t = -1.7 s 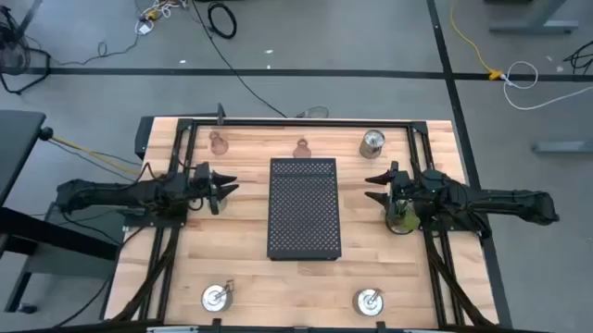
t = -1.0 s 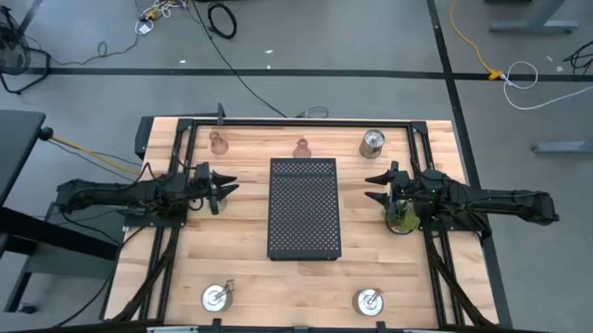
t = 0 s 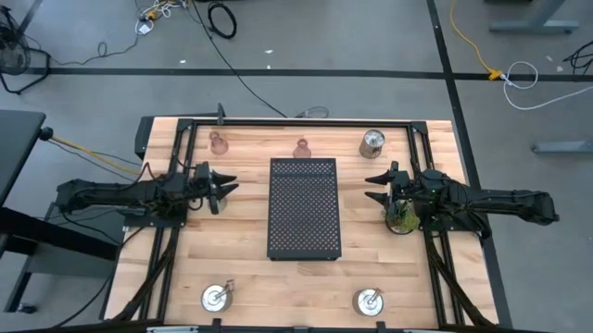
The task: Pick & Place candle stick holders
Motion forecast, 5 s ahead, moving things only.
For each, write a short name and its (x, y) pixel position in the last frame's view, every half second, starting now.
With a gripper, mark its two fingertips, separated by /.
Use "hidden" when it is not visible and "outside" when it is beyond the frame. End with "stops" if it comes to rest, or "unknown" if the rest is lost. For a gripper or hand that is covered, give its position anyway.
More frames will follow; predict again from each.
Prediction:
robot's right gripper: (363, 192)/(365, 180) (363, 192)/(365, 180) (364, 188)/(365, 175) (392, 168)/(383, 161) (379, 144)/(383, 138) (384, 135)/(397, 125) (385, 133)/(396, 121) (374, 145)/(387, 132) (372, 142)/(389, 129) (372, 144)/(388, 137) (367, 142)/(383, 134)

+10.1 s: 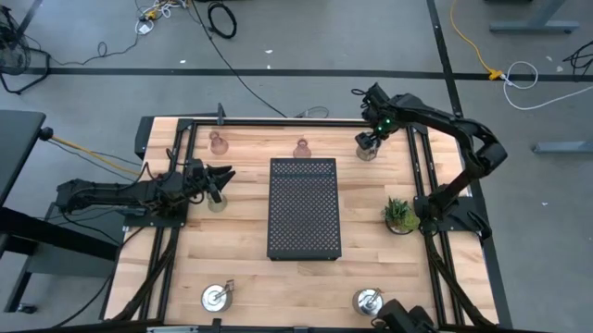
smoky glass jar candle holder with metal lid: (369, 147) (368, 147) (367, 146) (367, 146) (367, 145) (367, 145) (368, 144) (368, 147) (366, 144) (360, 140) (350, 148)
robot's right gripper: (362, 146)/(379, 136) (361, 146)/(377, 136) (361, 146)/(377, 136) (359, 146)/(376, 137) (359, 145)/(376, 136) (361, 144)/(376, 136) (362, 144)/(377, 136) (362, 146)/(377, 138) (362, 146)/(376, 137) (354, 137)/(367, 125) (346, 153)/(355, 135)

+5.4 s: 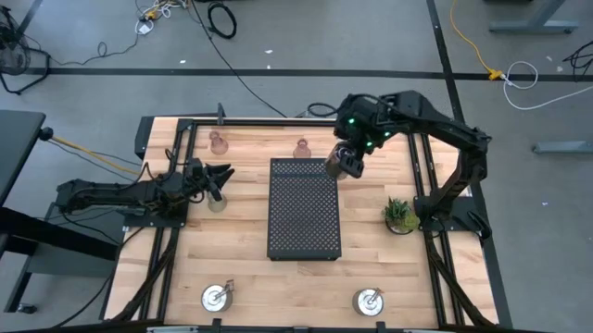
smoky glass jar candle holder with metal lid: (341, 161) (323, 172) (324, 168) (324, 166) (325, 170) (322, 172) stops
robot's right gripper: (338, 168)/(346, 149) (319, 175)/(329, 158) (319, 167)/(330, 151) (319, 169)/(329, 152) (321, 175)/(331, 158) (316, 175)/(326, 159) (315, 177)/(324, 161) (314, 172)/(322, 158) (311, 168)/(318, 155) (300, 149)/(309, 138) (297, 136)/(307, 126)

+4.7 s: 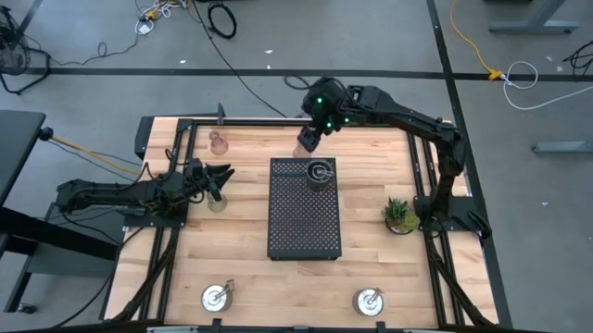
pink glass candlestick holder: (302, 151) (302, 151) (302, 151) (302, 151) (302, 151) (302, 151) (302, 151) (302, 151) (302, 151) (301, 147) (298, 138)
robot's right gripper: (299, 137)/(309, 127) (296, 141)/(305, 131) (300, 139)/(309, 129) (299, 144)/(309, 135) (297, 148)/(307, 139) (297, 147)/(306, 138) (299, 147)/(308, 138) (300, 149)/(309, 140) (299, 147)/(306, 141) (303, 148)/(308, 143) (305, 134)/(310, 129)

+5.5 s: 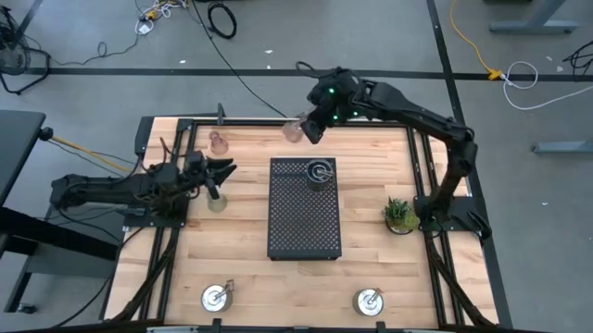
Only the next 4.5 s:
pink glass candlestick holder: (296, 130) (290, 158) (287, 178) (285, 182) (281, 182) (281, 181) (283, 182) (282, 181) stops
robot's left gripper: (234, 161)/(237, 166) (249, 157)/(255, 169) (264, 166)/(268, 181) (270, 169)/(272, 183) (272, 170)/(273, 184) (284, 174)/(285, 188) (291, 181)/(291, 196) (292, 181)/(291, 195) (290, 170)/(291, 180) (289, 167)/(290, 173)
robot's right gripper: (301, 126)/(305, 120) (293, 153)/(296, 146) (292, 174)/(295, 166) (290, 178)/(293, 170) (284, 177)/(286, 169) (283, 177)/(286, 169) (285, 178)/(287, 170) (284, 178)/(287, 166) (290, 161)/(293, 150) (316, 138)/(320, 130)

